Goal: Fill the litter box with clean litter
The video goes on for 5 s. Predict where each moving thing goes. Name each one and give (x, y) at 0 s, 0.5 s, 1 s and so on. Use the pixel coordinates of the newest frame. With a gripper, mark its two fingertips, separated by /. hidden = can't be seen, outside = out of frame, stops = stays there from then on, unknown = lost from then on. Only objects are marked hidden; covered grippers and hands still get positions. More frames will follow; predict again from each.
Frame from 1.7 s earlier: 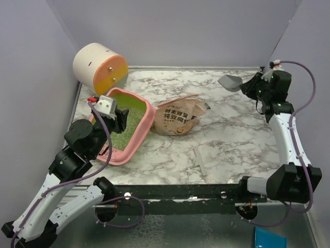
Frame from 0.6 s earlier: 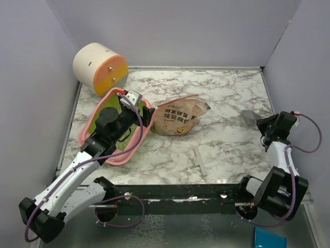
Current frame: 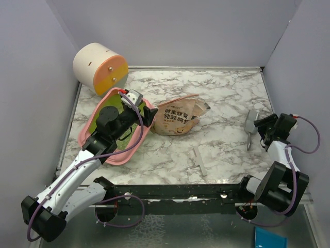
robot's left gripper: (145, 100)/(158, 109) (146, 104)/(158, 113) (150, 109)/(161, 118) (156, 107)/(166, 115) (162, 107)/(162, 107) (158, 105)/(158, 105) (157, 102)/(157, 102) (153, 99)/(153, 99) stops
robot's right gripper: (256, 122)/(261, 130) (254, 116)/(260, 123) (208, 103)/(213, 103) (199, 109)/(203, 109) (216, 111)/(217, 111) (211, 121)/(212, 121) (210, 120)/(217, 116) (210, 121)/(217, 119) (204, 117)/(210, 112) (201, 116)/(206, 111) (202, 115)/(204, 114)

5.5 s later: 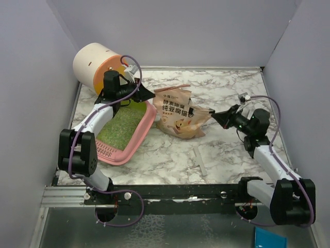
robot's left gripper: (154, 94)/(154, 94) (150, 100)/(155, 103) (160, 98)/(164, 103) (166, 98)/(166, 98) (166, 97)/(166, 97) (162, 96)/(163, 96) (166, 103)/(166, 103) (159, 96)/(167, 108) (183, 116)/(182, 135) (183, 103)/(182, 122) (181, 113)/(179, 131)
robot's right gripper: (212, 114)/(213, 114) (209, 119)/(212, 117) (208, 119)/(211, 116) (203, 119)/(205, 115) (201, 120)/(203, 116) (201, 112)/(202, 112) (201, 124)/(202, 124) stops

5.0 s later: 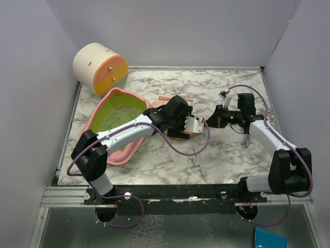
robot's left gripper: (181, 113)/(179, 131) (179, 122)/(179, 122) (178, 120)/(178, 120) (177, 120)/(177, 120) (177, 120)/(177, 120) (177, 120)/(177, 120) (178, 119)/(178, 119) (178, 119)/(178, 119) (178, 119)/(178, 119) (181, 115)/(181, 119) (190, 118)/(190, 126)
robot's right gripper: (203, 124)/(204, 124) (202, 123)/(206, 123) (203, 120)/(210, 119) (201, 116)/(201, 116) (207, 118)/(207, 118) (208, 118)/(211, 117) (199, 121)/(205, 114) (194, 116)/(200, 108) (191, 122)/(195, 115) (193, 120)/(194, 120) (194, 121)/(195, 121)

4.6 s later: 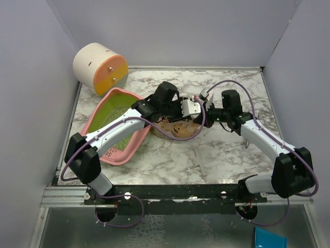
tan printed cat litter bag: (177, 119) (178, 123) (178, 123) (180, 124) (182, 123) (183, 123) stops
robot's left gripper: (184, 111)/(185, 117) (190, 119)/(190, 127) (191, 116)/(192, 125) (194, 119)/(194, 120) (196, 117)/(196, 117) (196, 116)/(196, 116) (198, 115)/(198, 115) (195, 107)/(196, 111) (185, 96)/(189, 101) (172, 110)/(176, 114) (168, 111)/(172, 115)
robot's right gripper: (193, 121)/(194, 120) (194, 121)/(194, 121) (194, 122)/(195, 121) (197, 122)/(198, 121) (197, 122)/(204, 117) (206, 118)/(207, 118) (212, 116)/(213, 116) (220, 114)/(234, 113) (211, 129)/(217, 128) (197, 159)/(206, 156) (194, 154)/(202, 152)

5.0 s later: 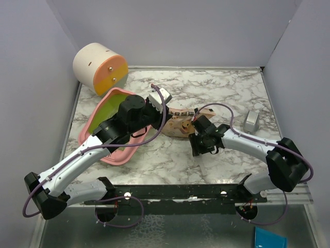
long white bag clip: (199, 161) (200, 160) (196, 146) (194, 147) (196, 156) (197, 154) (194, 150) (192, 149) (191, 147) (184, 123) (183, 119)
robot's left gripper: (168, 111)/(172, 115) (167, 112)/(172, 117) (174, 126)/(179, 133) (171, 141)/(171, 159) (180, 143)/(175, 160) (189, 145)/(181, 159) (192, 153)/(184, 162) (194, 156)/(188, 161) (189, 162)/(189, 162) (188, 136)/(188, 136) (188, 129)/(188, 130)
robot's right gripper: (194, 154)/(202, 152) (196, 153)/(199, 153) (195, 132)/(197, 131) (190, 130)/(189, 127) (198, 148)/(194, 144) (200, 149)/(196, 144) (194, 143)/(190, 138) (193, 143)/(189, 138) (193, 143)/(185, 132) (189, 118)/(191, 108) (191, 115)/(195, 108)

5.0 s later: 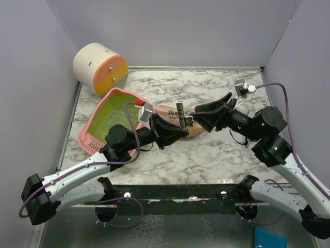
long white bag clip: (183, 119) (179, 111) (179, 113) (179, 119) (180, 119) (180, 119) (178, 119) (177, 120) (176, 119) (182, 113) (195, 112)
robot's left gripper: (188, 130)/(188, 130) (185, 123)/(185, 124) (185, 126)/(185, 126) (185, 130)/(185, 131) (185, 130)/(186, 130) (186, 131)/(186, 131) (184, 130)/(184, 131) (183, 130)/(184, 132) (184, 131)/(184, 132) (171, 116)/(180, 132) (165, 112)/(171, 122)
robot's right gripper: (191, 115)/(195, 108) (187, 123)/(190, 115) (188, 120)/(192, 110) (184, 121)/(186, 114) (186, 122)/(188, 116) (185, 118)/(187, 110) (185, 118)/(186, 114) (184, 120)/(184, 116) (182, 124)/(183, 117) (188, 115)/(189, 114) (205, 105)/(206, 105)

